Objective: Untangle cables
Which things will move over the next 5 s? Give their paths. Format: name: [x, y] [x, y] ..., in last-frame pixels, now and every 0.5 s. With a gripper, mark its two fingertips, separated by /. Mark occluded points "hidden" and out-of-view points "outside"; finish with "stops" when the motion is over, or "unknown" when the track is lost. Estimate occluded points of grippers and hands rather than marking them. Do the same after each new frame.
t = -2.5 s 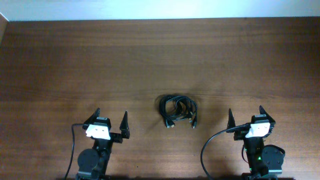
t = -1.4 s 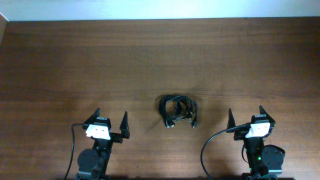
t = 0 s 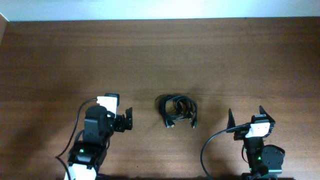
black cable bundle: [178, 109] [178, 109] [178, 109] [178, 109] [178, 109] [177, 109] [176, 109] [177, 110] [178, 112] [178, 118] [190, 121]
robot's left gripper: [107, 107]/[131, 109] [114, 105]/[137, 109] [130, 95]/[152, 103] [156, 94]/[175, 105] [160, 92]/[176, 101] [162, 96]/[172, 102] [163, 98]/[166, 100] [161, 97]/[168, 102] [160, 101]/[171, 110] [170, 107]/[171, 107] [186, 107]/[186, 107]
robot's right gripper: [231, 109]/[258, 107] [231, 109]/[258, 107] [231, 109]/[258, 107] [231, 109]/[258, 107] [231, 109]/[258, 107] [231, 109]/[258, 107] [231, 109]/[258, 107] [231, 109]/[258, 107] [231, 109]/[258, 107] [227, 109]/[251, 106] [214, 115]/[233, 111]

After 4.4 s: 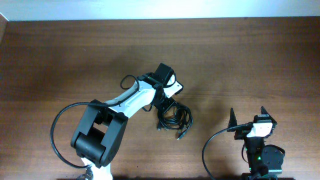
black cable bundle: [175, 118] [190, 122] [190, 118] [194, 113] [193, 116] [194, 118] [195, 116] [193, 114] [190, 111] [192, 114] [192, 113]
robot's left gripper: [167, 106]/[167, 106] [184, 109]/[184, 110] [187, 104]/[187, 104] [187, 101]/[187, 102] [186, 103]/[186, 103] [187, 103]/[187, 104] [187, 104]/[188, 104] [186, 107]/[192, 118] [187, 104]/[194, 124] [189, 117]/[193, 120] [180, 111]/[188, 118]
robot's right gripper: [233, 109]/[260, 107] [217, 119]/[237, 114] [209, 114]/[217, 115] [205, 118]/[211, 117] [207, 119]/[214, 117] [205, 117]/[211, 115] [207, 115]/[207, 115] [204, 109]/[204, 109] [199, 110]/[199, 110] stops

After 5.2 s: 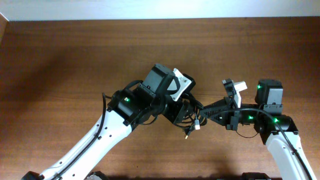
black cable bundle: [191, 112] [191, 111] [192, 110] [194, 109] [191, 108] [189, 107] [184, 105] [184, 99] [194, 93] [196, 93] [205, 89]
robot's left gripper: [182, 102]/[193, 110] [186, 102]/[192, 106] [183, 98]/[190, 104] [196, 103]/[196, 103] [191, 107]/[191, 107] [191, 96]/[191, 96] [188, 100]/[188, 100] [181, 84]/[181, 84] [191, 82]/[191, 82] [195, 84]/[195, 84] [182, 89]/[207, 101]
robot's right gripper: [200, 111]/[200, 111] [201, 111]/[200, 111] [201, 111]/[201, 111] [201, 111]/[201, 111] [201, 114]/[201, 109] [199, 119]/[197, 114] [197, 103]/[200, 94] [198, 104]/[207, 107] [201, 96]/[202, 109] [201, 98]/[201, 98] [208, 94]/[208, 94]

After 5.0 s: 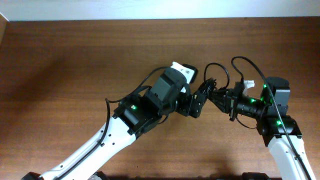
black cable bundle: [205, 89] [204, 91] [203, 89] [189, 82] [205, 85] [204, 83] [197, 83] [209, 88] [224, 81] [228, 79] [229, 78]
robot's left gripper: [180, 88]/[205, 98] [188, 93]/[202, 118] [193, 98]/[194, 99] [177, 84]/[178, 85] [194, 89]/[195, 90] [197, 88]/[198, 89] [184, 86]/[185, 87] [203, 92]/[204, 93] [192, 89]/[214, 106] [200, 93]/[213, 95] [216, 94]/[222, 94]
robot's right gripper: [207, 94]/[207, 94] [205, 97]/[205, 97] [205, 99]/[205, 99] [205, 99]/[205, 100] [205, 96]/[207, 98] [204, 97]/[207, 96] [208, 84]/[210, 86] [212, 74]/[211, 80] [220, 72]/[220, 72] [227, 70]/[227, 70] [227, 71]/[227, 71]

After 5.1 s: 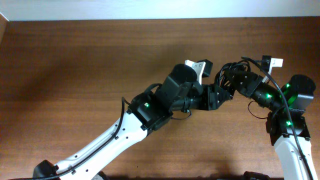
black cable bundle: [229, 78] [228, 80] [227, 80] [227, 80] [226, 80] [226, 81] [226, 81] [222, 84] [218, 88] stops
robot's left gripper: [219, 95]/[228, 95] [216, 93]/[223, 93] [216, 99]/[221, 99] [219, 100]/[219, 100] [175, 94]/[175, 94] [186, 98]/[212, 98] [199, 100]/[223, 102] [212, 100]/[212, 100] [174, 96]/[176, 97] [158, 97]/[182, 109] [201, 109]/[221, 123]
robot's right gripper: [226, 72]/[227, 72] [225, 73]/[225, 73] [225, 74]/[225, 74] [225, 74]/[225, 74] [226, 72]/[226, 72] [226, 73]/[226, 73] [225, 74]/[225, 74] [225, 74]/[225, 75] [220, 79]/[220, 79] [224, 77]/[224, 77] [224, 77]/[224, 77]

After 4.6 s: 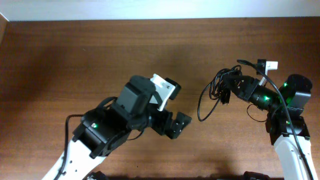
black cable bundle: [221, 89] [221, 88] [220, 88] [219, 88] [221, 91] [222, 96] [221, 96] [220, 95] [222, 96] [211, 103] [200, 105]
robot's left gripper: [167, 104]/[190, 119] [207, 113]/[211, 115] [155, 94]/[164, 96] [172, 103]/[192, 125] [175, 102]/[186, 120] [196, 105]/[201, 133] [195, 117]/[195, 117] [181, 115]/[181, 115] [153, 104]/[178, 114] [191, 104]/[203, 127] [198, 108]/[199, 109]
robot's right gripper: [224, 77]/[224, 77] [223, 78]/[223, 78] [223, 78]/[223, 78] [223, 78]/[223, 78] [225, 81]/[225, 81] [226, 88]/[226, 88] [226, 88]/[226, 88] [227, 87]/[227, 87] [227, 87]/[227, 87] [215, 94]/[215, 94] [200, 102]/[200, 102]

